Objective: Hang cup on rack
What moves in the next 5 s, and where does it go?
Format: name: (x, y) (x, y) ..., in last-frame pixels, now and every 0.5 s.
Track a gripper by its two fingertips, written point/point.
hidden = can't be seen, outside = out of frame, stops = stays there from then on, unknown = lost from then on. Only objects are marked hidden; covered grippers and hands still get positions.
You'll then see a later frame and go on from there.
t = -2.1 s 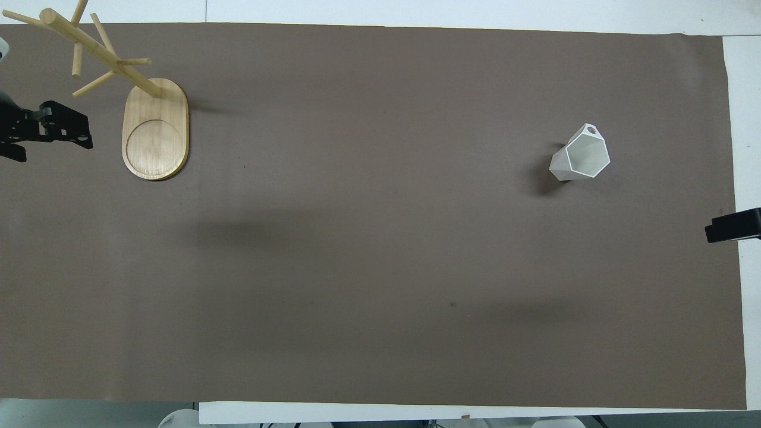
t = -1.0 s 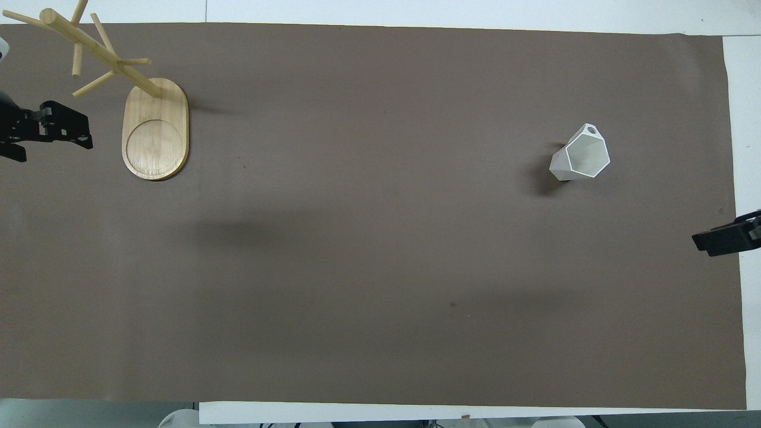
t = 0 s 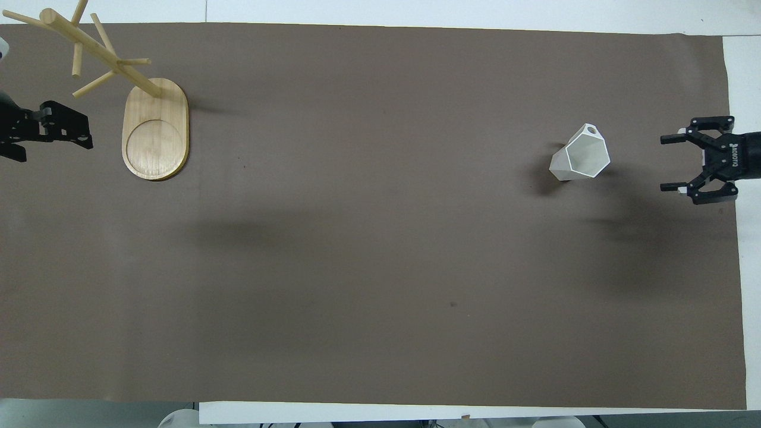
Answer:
white hexagonal cup: (580, 153) (580, 153) (580, 153) (580, 153) (580, 153) (579, 154) (572, 152) (539, 136) (425, 120) (309, 139) (296, 149)
robot's left gripper: (84, 141)/(22, 154) (84, 141)/(22, 154) (84, 141)/(22, 154) (84, 141)/(22, 154) (84, 141)/(21, 153) (70, 145)/(7, 149) (68, 144)/(5, 148) (69, 144)/(6, 148) (71, 145)/(8, 150) (182, 125)/(122, 146) (257, 129)/(203, 153)
robot's right gripper: (657, 141)/(658, 185) (617, 148)/(618, 190) (601, 145)/(599, 185) (591, 144)/(590, 184) (581, 141)/(579, 180) (568, 145)/(565, 185) (561, 146)/(559, 185) (534, 140)/(534, 174) (402, 108)/(397, 147) (302, 141)/(286, 179) (300, 144)/(283, 181)

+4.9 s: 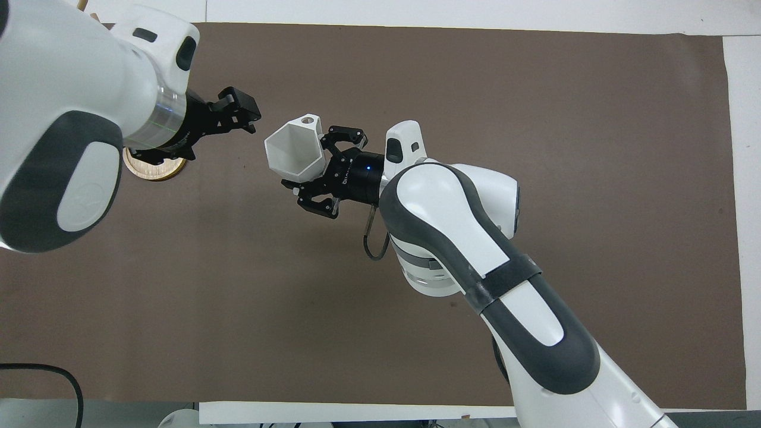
white hexagonal cup: (296, 149) (297, 149) (297, 149) (290, 146) (276, 136) (222, 89) (207, 121) (187, 100) (172, 84) (162, 82) (151, 72)
robot's left gripper: (243, 124)/(188, 150) (281, 144)/(227, 158) (285, 165)/(264, 169) (277, 165)/(273, 166) (251, 149)/(249, 150) (193, 105)/(191, 107) (194, 143)/(192, 144) (176, 119)/(175, 121) (156, 97)/(155, 99) (156, 103)/(155, 106) (153, 102)/(146, 127)
robot's right gripper: (300, 144)/(283, 182) (301, 145)/(284, 182) (301, 145)/(284, 182) (300, 145)/(283, 182) (316, 134)/(295, 182) (427, 134)/(417, 183) (558, 134)/(554, 184) (645, 123)/(636, 173) (755, 135)/(719, 177) outside/(721, 207) outside/(726, 211)

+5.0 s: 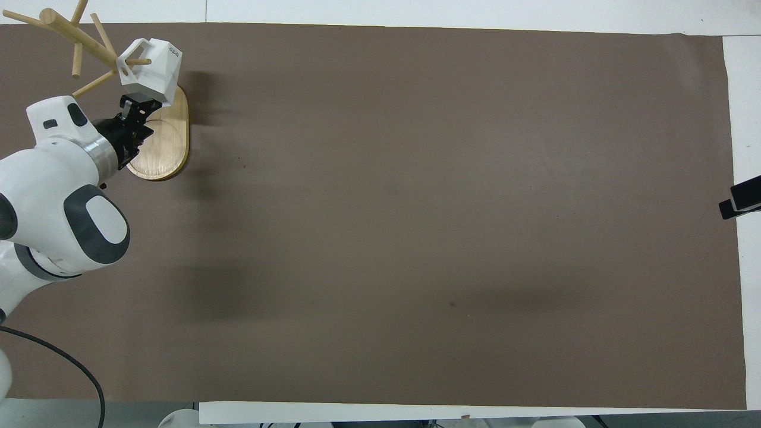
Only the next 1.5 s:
robot's left gripper: (152, 102)/(145, 127) (111, 116)/(98, 159) (59, 135)/(8, 169) (52, 152)/outside

